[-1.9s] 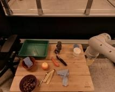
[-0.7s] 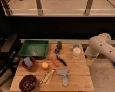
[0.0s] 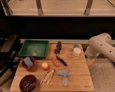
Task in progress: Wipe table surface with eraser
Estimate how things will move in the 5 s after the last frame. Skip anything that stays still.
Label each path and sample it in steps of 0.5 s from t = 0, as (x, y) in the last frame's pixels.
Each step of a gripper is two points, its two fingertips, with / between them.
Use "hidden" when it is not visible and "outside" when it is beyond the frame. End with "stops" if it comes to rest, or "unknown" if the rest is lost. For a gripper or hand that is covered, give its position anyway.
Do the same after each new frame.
robot's right gripper: (89, 65)/(86, 54) (86, 58)/(85, 48) (79, 51)/(83, 43) (77, 49)/(82, 43) (77, 47)/(85, 43) (74, 44)/(82, 41) (69, 41)/(77, 39) (70, 41)/(78, 39) (67, 39)/(75, 38) (63, 40)/(71, 39) (61, 41)/(68, 40)

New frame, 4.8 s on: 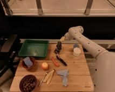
black eraser: (59, 45) (59, 45) (59, 45) (59, 45) (59, 45) (60, 45) (62, 44) (66, 48) (68, 51) (69, 56) (69, 61)
robot's right gripper: (62, 40)/(69, 40) (60, 41)/(67, 40) (57, 43)/(64, 42) (56, 44)/(63, 43) (56, 45)/(62, 44) (59, 43)/(60, 43) (63, 41)/(63, 41) (66, 47)/(67, 47) (68, 52)/(69, 51) (68, 52)/(69, 52) (69, 57)/(69, 57)

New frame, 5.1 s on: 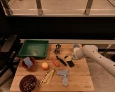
black eraser: (69, 62) (73, 67) (73, 67) (75, 69) (81, 70) (81, 67) (78, 66) stops
robot's right gripper: (69, 59)/(69, 59) (72, 64)/(73, 64) (72, 64)/(73, 64) (75, 67)/(75, 66) (80, 67)/(81, 67) (81, 64)/(82, 64) (78, 64)/(79, 64) (78, 64)/(78, 64) (78, 64)/(78, 64) (78, 64)/(79, 64) (77, 64)/(78, 64)

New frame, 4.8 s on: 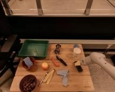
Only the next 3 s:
black eraser: (78, 67) (78, 66) (77, 66) (76, 66) (76, 66) stops
robot's right gripper: (78, 64)/(79, 64) (76, 64)/(78, 64) (74, 64)/(81, 63) (72, 64)/(80, 63) (72, 64)/(80, 63) (74, 64)/(78, 64) (75, 65)/(75, 65)

